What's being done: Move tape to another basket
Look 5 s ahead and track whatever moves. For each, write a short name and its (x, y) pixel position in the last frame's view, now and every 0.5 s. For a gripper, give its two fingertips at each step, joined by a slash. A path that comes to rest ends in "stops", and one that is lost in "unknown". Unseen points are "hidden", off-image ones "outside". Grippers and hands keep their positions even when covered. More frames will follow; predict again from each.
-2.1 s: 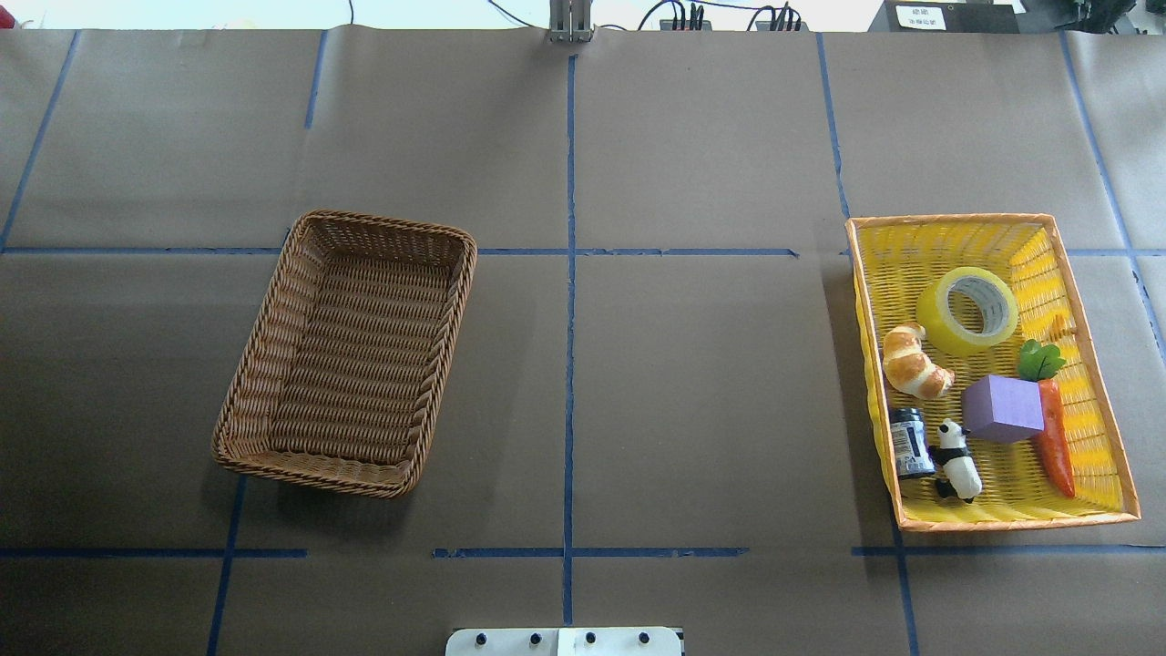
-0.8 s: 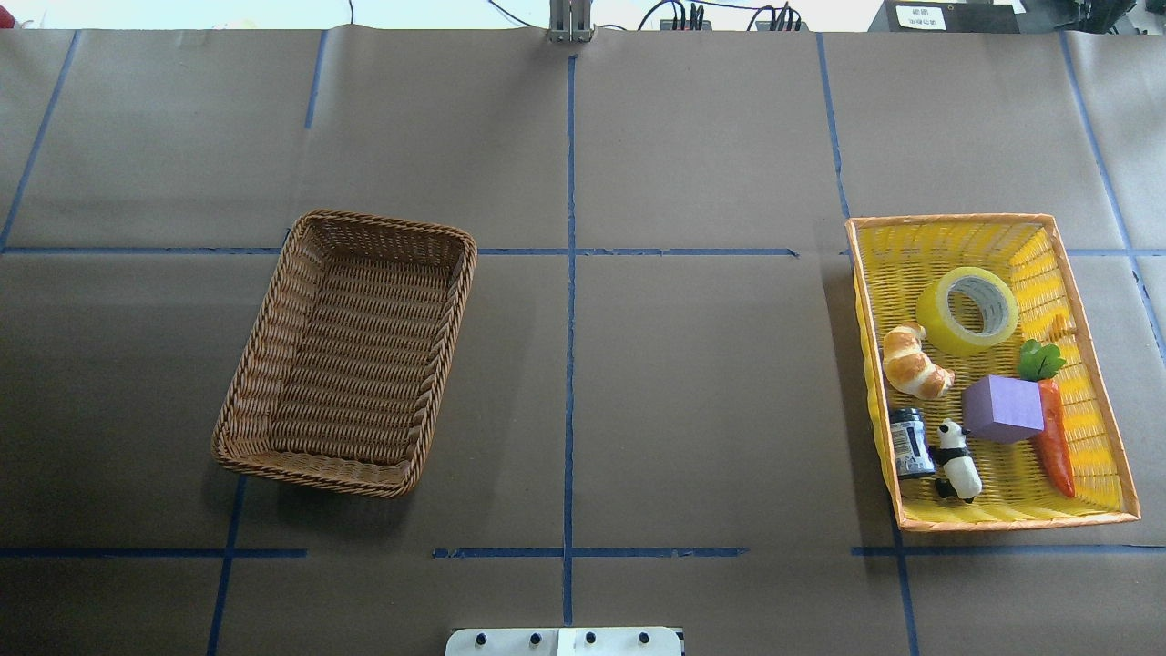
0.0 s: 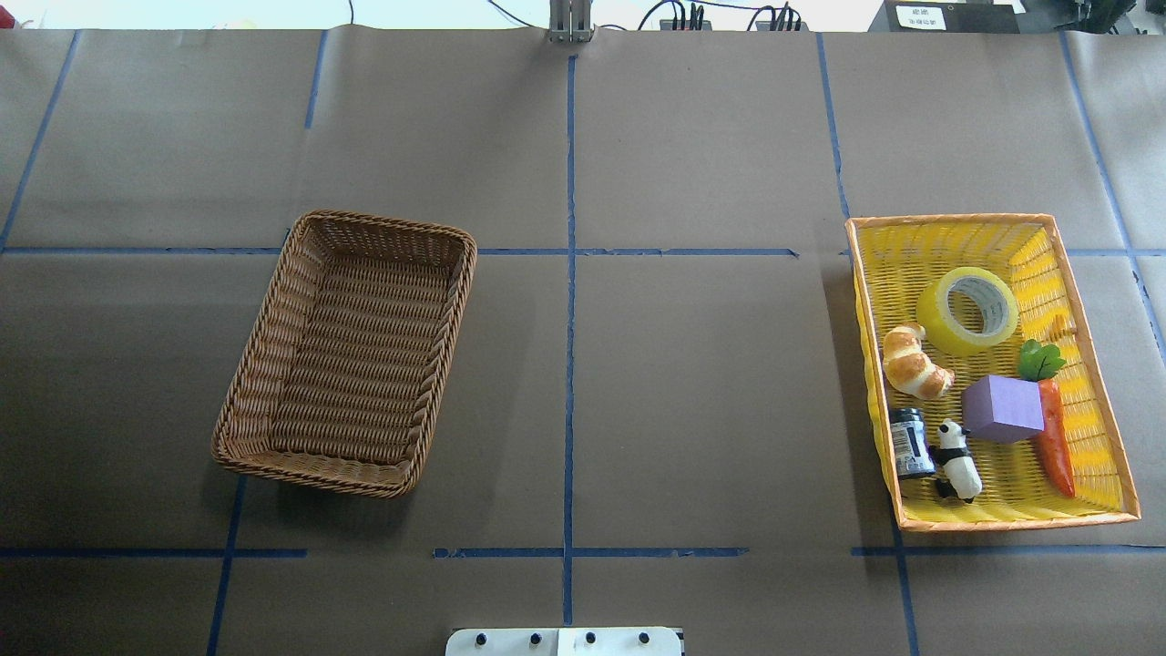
yellow tape roll: (967, 310) (967, 310) (967, 310) (967, 310) (967, 310) (967, 310) (967, 310) (967, 310) (966, 310) (962, 304) (955, 279)
robot's right gripper: outside outside outside (1057, 249)/(1126, 248) (1009, 274)/(1072, 272) (988, 291)/(1050, 287) (972, 304)/(1033, 297) (968, 306)/(1029, 299) (967, 308)/(1020, 302) (977, 308)/(989, 306) (982, 282)/(994, 280)

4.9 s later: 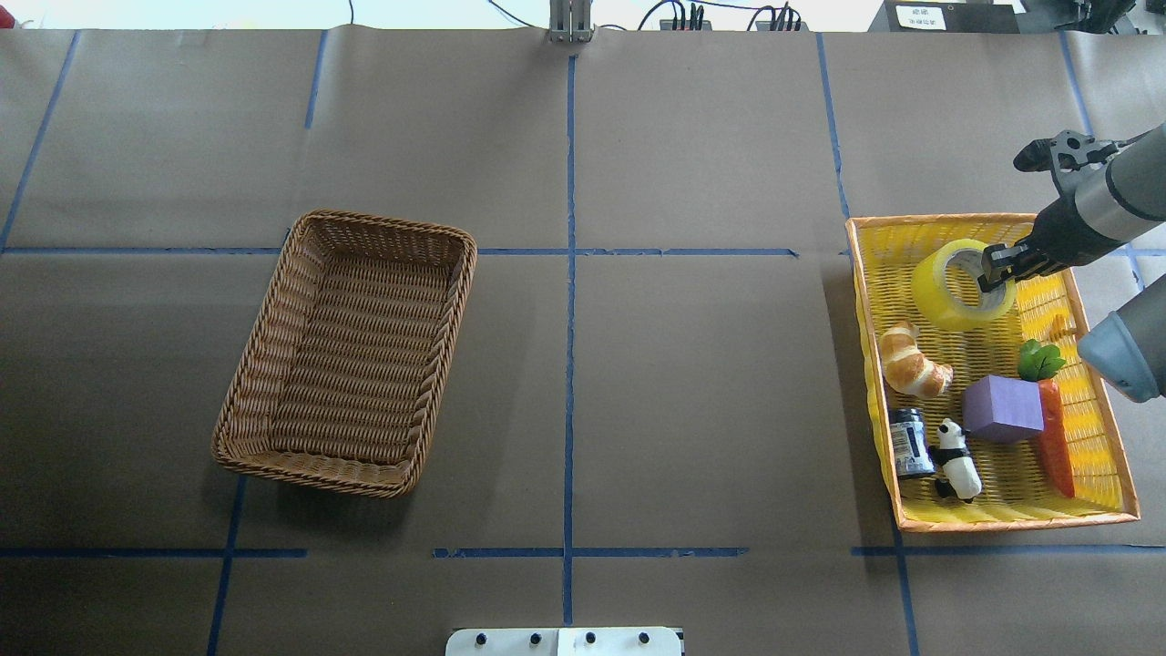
yellow tape roll: (962, 284) (904, 243) (846, 202) (765, 188) (737, 192) (716, 203) (676, 247) (620, 329) (587, 382) (560, 421) (538, 449)
robot's left gripper: outside outside outside outside outside/(36, 240) (120, 261)/(158, 229) (219, 287)/(237, 229) (335, 310)/(337, 226) (411, 346)/(403, 253) (456, 379)/(451, 283) (489, 414)/(489, 319)
robot's right gripper: (980, 287)/(993, 286) (982, 245)/(994, 244) (885, 212)/(897, 214) (782, 211)/(793, 218) (749, 219)/(759, 228) (732, 226)/(740, 237) (681, 276)/(687, 287) (618, 366)/(623, 376) (596, 402)/(601, 413) (564, 451)/(570, 461) (544, 471)/(550, 480)

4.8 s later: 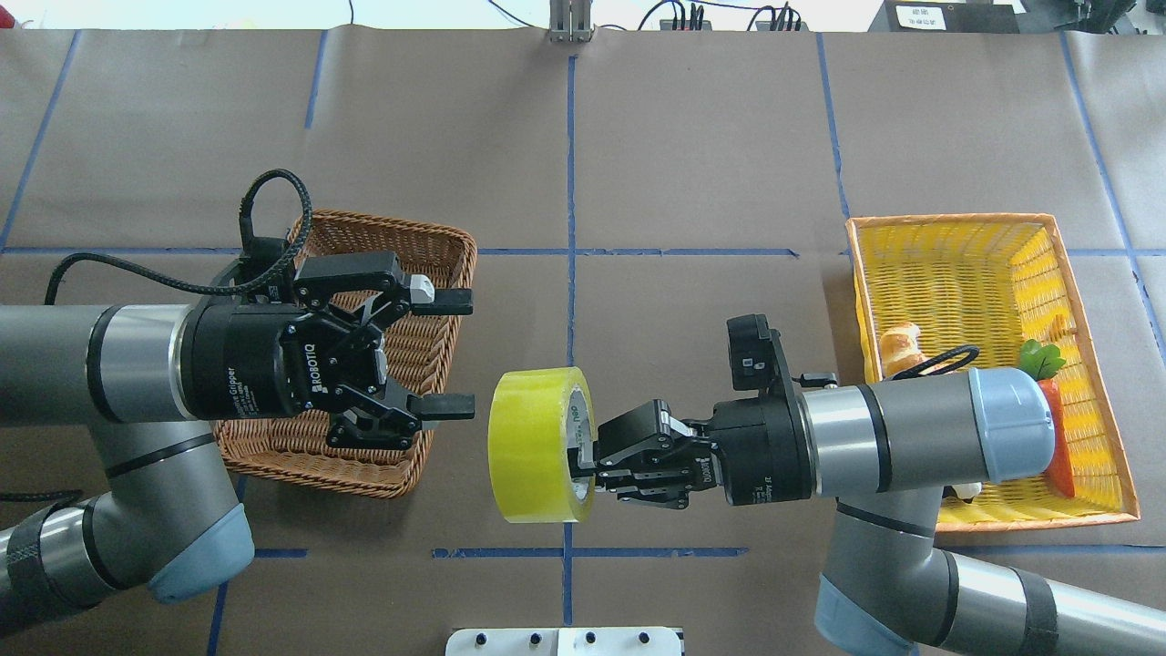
yellow tape roll: (541, 445) (533, 455) (527, 467) (524, 471) (523, 472) (525, 467) (522, 458) (457, 388) (403, 339) (372, 333) (347, 334)
robot's left gripper: (476, 401)/(474, 306) (505, 431)/(506, 336) (526, 454)/(529, 359) (533, 457)/(537, 367) (543, 446)/(547, 381) (551, 425)/(553, 406) (545, 422)/(546, 402) (487, 363)/(487, 344) (430, 306)/(436, 290) (411, 310)/(421, 298) (381, 323)/(394, 316)
robot's right gripper: (549, 467)/(555, 476) (540, 477)/(546, 486) (533, 488)/(539, 497) (530, 496)/(536, 505) (529, 489)/(542, 510) (537, 468)/(564, 515) (539, 467)/(565, 513) (548, 452)/(573, 498) (609, 348)/(637, 393) (668, 267)/(715, 311) (720, 249)/(780, 279)

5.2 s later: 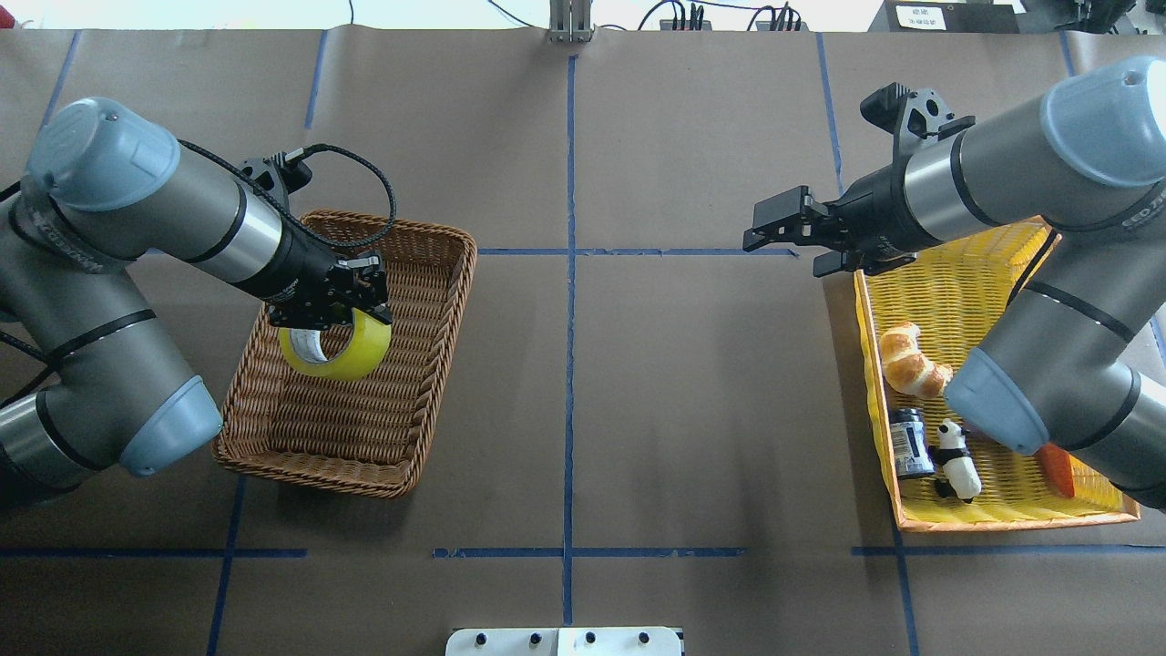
yellow tape roll: (335, 335) (330, 335) (368, 328) stops
robot's left gripper: (374, 324)/(388, 318) (367, 328)/(381, 323) (343, 328)/(387, 317) (292, 329)/(367, 324) (191, 299)/(268, 301) outside/(61, 258) outside outside outside outside outside
robot's right gripper: (748, 245)/(812, 268) (837, 248)/(907, 256) (940, 261)/(1010, 255) (1079, 263)/(1143, 243) outside outside outside outside outside stops

